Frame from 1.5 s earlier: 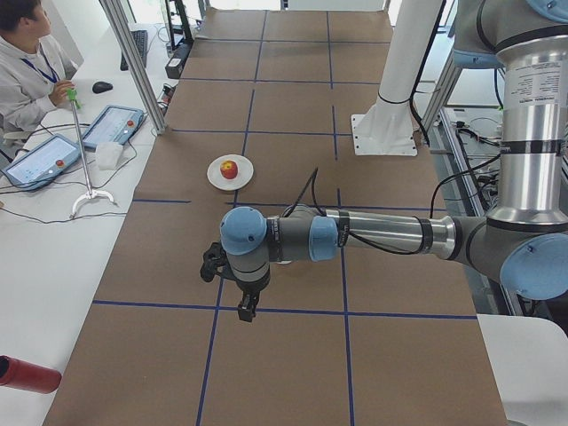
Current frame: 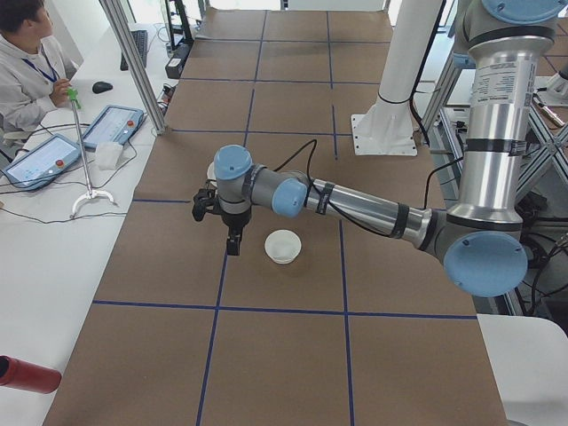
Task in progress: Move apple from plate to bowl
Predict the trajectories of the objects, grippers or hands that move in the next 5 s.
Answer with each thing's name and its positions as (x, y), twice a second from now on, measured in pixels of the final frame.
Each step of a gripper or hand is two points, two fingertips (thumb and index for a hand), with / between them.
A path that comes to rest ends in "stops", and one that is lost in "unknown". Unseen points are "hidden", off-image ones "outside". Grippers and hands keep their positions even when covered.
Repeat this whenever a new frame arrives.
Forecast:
red-yellow apple: hidden hidden (229, 170) (229, 170) (229, 170) (229, 169) (234, 167) (239, 164) (246, 169) (260, 200) (274, 232)
robot's left gripper: (236, 253)/(242, 227) (242, 184)/(245, 163) (243, 172)/(244, 155) (233, 175)/(232, 159) (230, 176)/(229, 159) (231, 181)/(230, 164) (233, 180)/(232, 168) (229, 168)/(228, 155) (252, 185)/(253, 169) (281, 239)/(283, 221) (281, 253)/(282, 235)

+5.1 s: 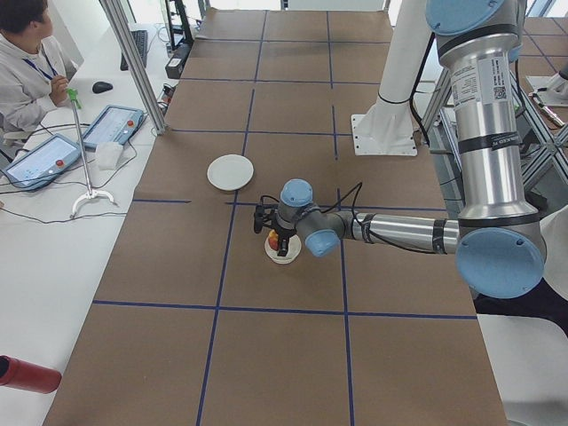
robot's left gripper: (280, 253)/(281, 235) (281, 253)/(282, 236) (282, 254)/(284, 234) (288, 243)/(290, 222) (279, 262)/(284, 238) (245, 292)/(254, 261) (243, 306)/(250, 274) (247, 320)/(255, 288) (257, 329)/(263, 296) (259, 327)/(265, 293) (265, 318)/(269, 285)

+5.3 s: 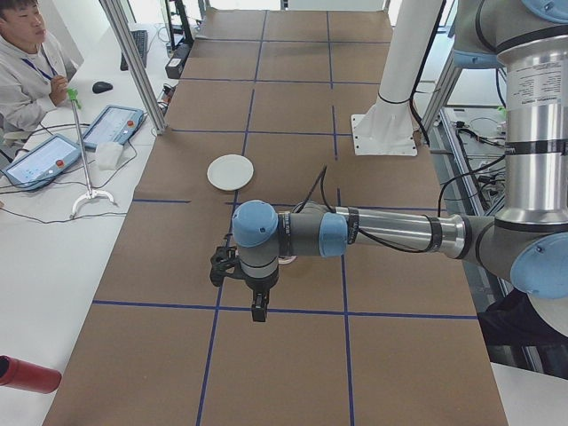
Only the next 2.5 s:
person's hand: (63, 83)/(67, 81) (63, 83)/(67, 81) (63, 83)/(67, 81) (63, 83)/(67, 81) (43, 59)/(50, 50) (27, 41)/(36, 28)

